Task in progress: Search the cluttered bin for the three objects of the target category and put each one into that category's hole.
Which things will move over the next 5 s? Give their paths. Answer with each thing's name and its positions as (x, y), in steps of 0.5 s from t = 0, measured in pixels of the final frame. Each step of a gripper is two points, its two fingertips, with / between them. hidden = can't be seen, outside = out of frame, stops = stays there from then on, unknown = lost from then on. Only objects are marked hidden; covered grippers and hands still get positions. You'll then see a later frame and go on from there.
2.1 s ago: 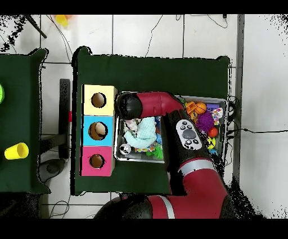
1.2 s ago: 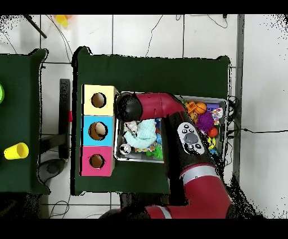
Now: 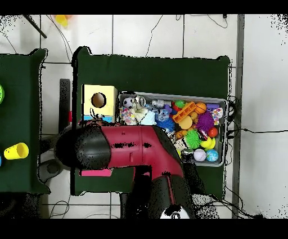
small toy with white loop: (98, 120) (97, 133) (99, 149) (100, 152) (99, 154) (97, 156) (95, 157) (96, 158) (96, 159) stops
gripper: (106, 124)/(106, 124) (103, 139)/(103, 139) (107, 152)/(108, 152) (109, 156)/(109, 156) (107, 156)/(107, 156) (103, 161)/(104, 161) (100, 162)/(103, 162) (98, 160)/(108, 161) (99, 159)/(109, 160) (104, 156)/(105, 156) (101, 158)/(101, 158)

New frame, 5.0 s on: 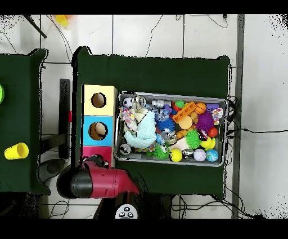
gripper: (101, 158)/(101, 158) (97, 157)/(103, 158) (100, 157)/(102, 158) (101, 157)/(101, 157) (102, 158)/(102, 158) (109, 149)/(118, 152) (122, 135)/(131, 138) (138, 120)/(146, 122) (140, 119)/(148, 120) (144, 123)/(153, 124) (158, 125)/(166, 126)

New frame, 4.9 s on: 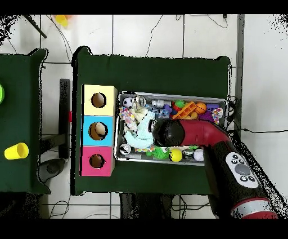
light blue cloth: (143, 132) (143, 132) (144, 136) (144, 136) (144, 136) (143, 136) (140, 135) (137, 133) stops
green spiky toy with eyes: (161, 152) (161, 152) hidden hidden (167, 152) (167, 152) (162, 149) (158, 148) (158, 148) (161, 146) (161, 147)
gripper: (155, 124)/(164, 125) (159, 132)/(168, 133) (155, 142)/(163, 142) (156, 142)/(164, 142) (156, 140)/(163, 140) (156, 140)/(163, 141) (150, 139)/(157, 141) (143, 137)/(151, 139) (144, 138)/(151, 140) (148, 145)/(156, 148) (143, 142)/(151, 145)

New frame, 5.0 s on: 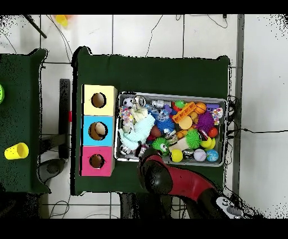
gripper: (143, 142)/(152, 145) (138, 149)/(147, 151) (130, 159)/(138, 160) (130, 167)/(138, 169) (134, 169)/(142, 171) (141, 169)/(149, 172) (144, 164)/(152, 167) (144, 154)/(152, 157) (144, 140)/(151, 143) (141, 137)/(149, 139) (140, 133)/(147, 135)

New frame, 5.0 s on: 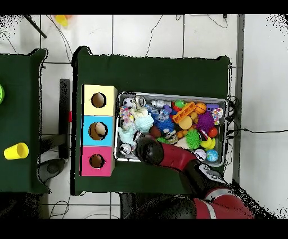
light blue cloth: (136, 130) (136, 128) (136, 128) (138, 128) (142, 131) (143, 131) (143, 131) (144, 131) stops
gripper: (140, 133)/(147, 135) (139, 129)/(146, 132) (139, 130)/(147, 132) (145, 132)/(153, 134) (153, 133)/(160, 135) (154, 134)/(162, 135) (155, 133)/(162, 134) (155, 133)/(163, 133) (157, 133)/(165, 133) stops

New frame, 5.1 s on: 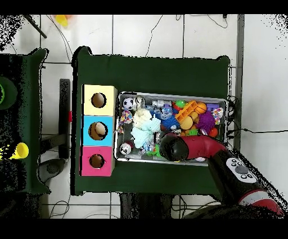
light blue cloth: (145, 132) (144, 132) (137, 131) (135, 130) (135, 130) (135, 129) (135, 127) (134, 125) (133, 123) stops
gripper: (158, 133)/(165, 133) (155, 134)/(162, 134) (145, 132)/(153, 133) (145, 132)/(153, 134) (145, 132)/(152, 134) (144, 131)/(152, 133) (143, 130)/(151, 132) (141, 127)/(148, 130) (136, 123)/(143, 126) stops

